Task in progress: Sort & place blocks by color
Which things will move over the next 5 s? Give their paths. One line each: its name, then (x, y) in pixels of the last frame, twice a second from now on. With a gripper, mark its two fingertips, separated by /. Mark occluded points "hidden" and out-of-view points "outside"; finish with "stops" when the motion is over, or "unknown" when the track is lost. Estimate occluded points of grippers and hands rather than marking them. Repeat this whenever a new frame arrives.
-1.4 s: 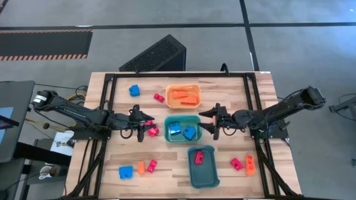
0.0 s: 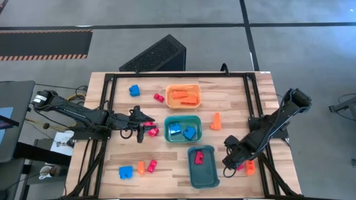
pink notched block: (237, 164) (237, 164) (236, 164) (232, 163) (221, 162) (211, 160) (204, 159) (202, 166) (202, 176) stops
robot's right gripper: (232, 160)/(240, 153) (236, 164)/(243, 158) (235, 167)/(242, 160) (237, 167)/(241, 163) (226, 156)/(230, 152) (206, 162)/(208, 157) (204, 167)/(207, 161) (203, 168)/(206, 161) (202, 165)/(205, 158) (189, 164)/(188, 156) (182, 143)/(182, 138)

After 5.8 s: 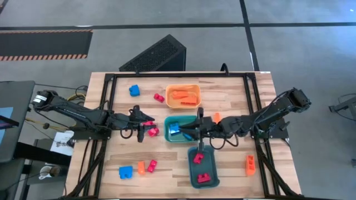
robot's left gripper: (155, 120)/(156, 125) (154, 114)/(156, 119) (155, 104)/(157, 109) (153, 92)/(155, 96) (153, 87)/(155, 92) (157, 88)/(160, 95) (155, 86)/(158, 93) (156, 85)/(159, 92) (155, 86)/(159, 95) (152, 95)/(154, 104) (136, 107)/(140, 116)
robot's right gripper: (179, 129)/(179, 127) (187, 126)/(187, 126) (197, 118)/(197, 118) (198, 109)/(198, 109) (200, 99)/(200, 98) (201, 98)/(201, 97) (209, 103)/(209, 102) (209, 107)/(209, 106) (209, 103)/(209, 102) stops

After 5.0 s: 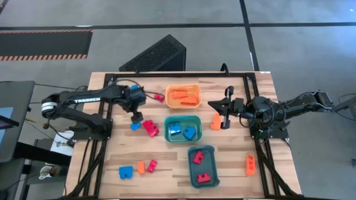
small blue block: (135, 126) (136, 126) (136, 126) (137, 125) (146, 113) (166, 118) (176, 129) (178, 133) (176, 135) stops
robot's left gripper: (136, 107)/(140, 116) (127, 116)/(133, 123) (131, 118)/(137, 126) (130, 123)/(135, 130) (144, 113)/(145, 116) (165, 119)/(166, 122) (174, 126)/(175, 131) (174, 116)/(177, 125) (166, 108)/(168, 117) (163, 107)/(164, 116) (162, 106)/(164, 116)

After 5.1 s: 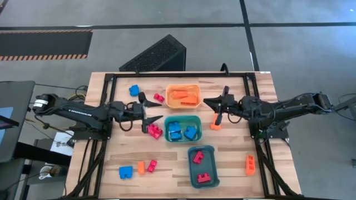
orange L-shaped block: (216, 122) (216, 122) (216, 122) (217, 122) (217, 122) (219, 120) (207, 100) (196, 92) (190, 97) stops
robot's left gripper: (162, 105)/(163, 115) (149, 96)/(150, 105) stops
robot's right gripper: (203, 101)/(204, 99) (211, 108)/(214, 104) (213, 113)/(219, 109) (215, 115)/(224, 112) (213, 119)/(222, 117) (216, 123)/(220, 121) (201, 96)/(205, 95) (190, 86)/(193, 86) (188, 86)/(192, 85) (195, 90)/(197, 84) (207, 110)/(210, 104)

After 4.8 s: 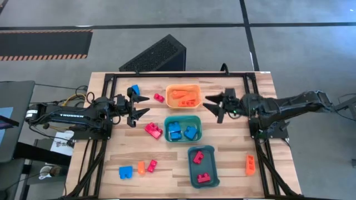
blue square block: (134, 91) (134, 91) (134, 91) (134, 91) (134, 91) (135, 92) (140, 96) (146, 103) (153, 110) (167, 120) (173, 125)
robot's left gripper: (149, 99)/(150, 108) (151, 102)/(151, 111) (152, 106)/(151, 116) (141, 92)/(146, 99) (130, 85)/(139, 90) (132, 86)/(143, 89) (136, 90)/(144, 93) (141, 89)/(144, 91) (157, 98)/(158, 102) (175, 119)/(176, 124) (181, 122)/(181, 130)
robot's right gripper: (203, 104)/(205, 97) (209, 117)/(213, 111) (205, 125)/(209, 120) (198, 131)/(202, 124) stops

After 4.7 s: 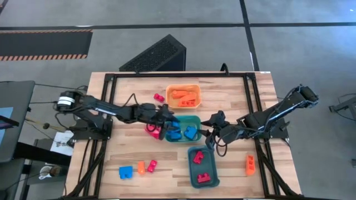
robot's left gripper: (180, 122)/(180, 127) (179, 118)/(179, 129) (156, 111)/(155, 123) (149, 119)/(149, 128) (148, 122)/(149, 130) (153, 127)/(153, 136) (157, 129)/(157, 137) (148, 127)/(148, 135) (146, 125)/(146, 133) (151, 130)/(150, 139) (150, 123)/(149, 132)
robot's right gripper: (198, 131)/(201, 124) (198, 131)/(201, 124) (197, 130)/(201, 123) (193, 124)/(197, 117) (193, 122)/(197, 115) (193, 122)/(197, 115) (193, 124)/(197, 117) stops

